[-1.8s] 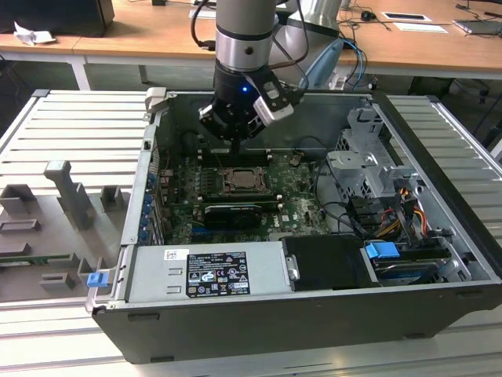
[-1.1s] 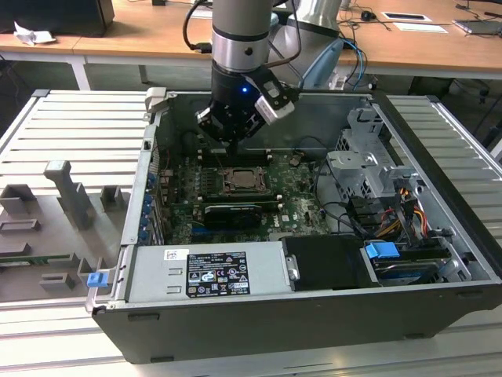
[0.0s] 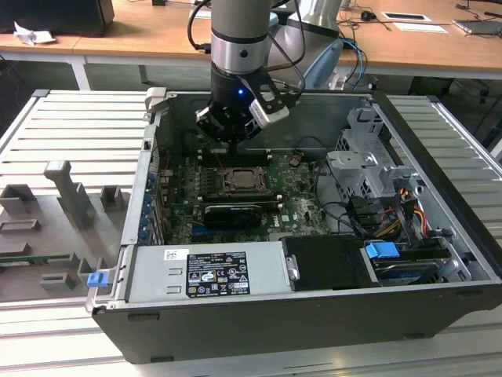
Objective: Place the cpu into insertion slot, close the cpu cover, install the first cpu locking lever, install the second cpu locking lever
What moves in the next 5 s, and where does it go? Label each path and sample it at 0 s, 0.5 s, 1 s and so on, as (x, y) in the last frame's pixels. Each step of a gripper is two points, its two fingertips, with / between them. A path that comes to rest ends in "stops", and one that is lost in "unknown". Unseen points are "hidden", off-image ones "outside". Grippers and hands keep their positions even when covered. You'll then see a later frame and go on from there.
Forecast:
metal CPU locking lever: (217, 157) (217, 157) (217, 157) (217, 157) (217, 157) (217, 157) (217, 157) (217, 157) (220, 156) (225, 156) (239, 160)
gripper: (231, 159)/(231, 159) (226, 159)/(226, 159) (225, 158)/(224, 158) (216, 159)/(216, 159) (205, 160)/(205, 160) (204, 159)/(203, 159) (204, 157)/(203, 157) (204, 154)/(203, 154) (209, 153)/(208, 153) (219, 154)/(219, 154) (228, 155)/(228, 155)

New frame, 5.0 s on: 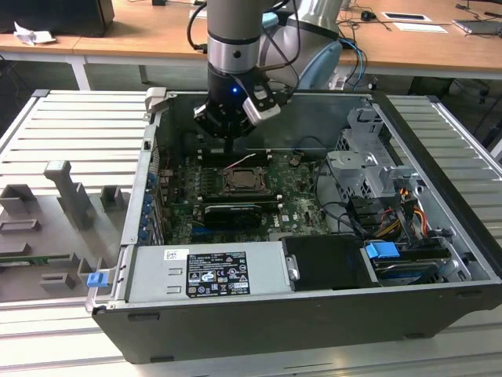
gripper: (228, 155)/(228, 155) (230, 154)/(229, 154) (231, 155)/(231, 155) (233, 157)/(232, 157) (235, 159)/(235, 159) (237, 159)/(236, 159) (239, 160)/(239, 160) (242, 161)/(241, 161) (243, 162)/(243, 162) (245, 163)/(245, 163) (247, 164)/(247, 164)

